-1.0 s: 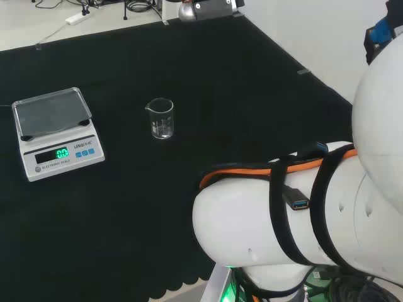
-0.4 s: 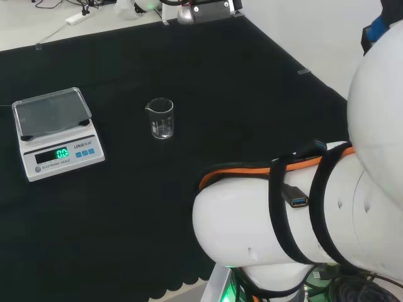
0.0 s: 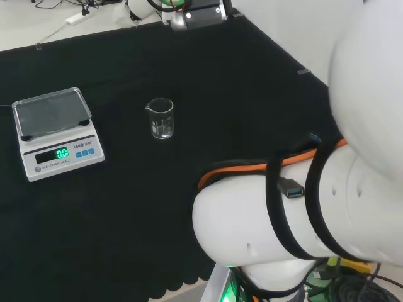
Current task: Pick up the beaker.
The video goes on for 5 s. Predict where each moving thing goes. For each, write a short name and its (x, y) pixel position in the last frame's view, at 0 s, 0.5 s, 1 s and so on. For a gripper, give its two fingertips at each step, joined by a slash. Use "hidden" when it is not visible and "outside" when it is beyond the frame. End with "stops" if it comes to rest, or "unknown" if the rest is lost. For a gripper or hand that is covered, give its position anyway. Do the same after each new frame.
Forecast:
clear glass beaker: (161, 118) (161, 118) (161, 118) (161, 118) (161, 118) (161, 118) (161, 118) (161, 119) (160, 117) (158, 113) (146, 100)
robot gripper: (122, 22)/(137, 3) (128, 45)/(144, 15) (130, 70)/(146, 38) (137, 91)/(147, 58) (141, 108)/(145, 72) (138, 120)/(132, 81) (149, 129)/(139, 96) (158, 129)/(150, 108) (158, 129)/(150, 109) (156, 125)/(148, 106) (143, 111)/(135, 92)

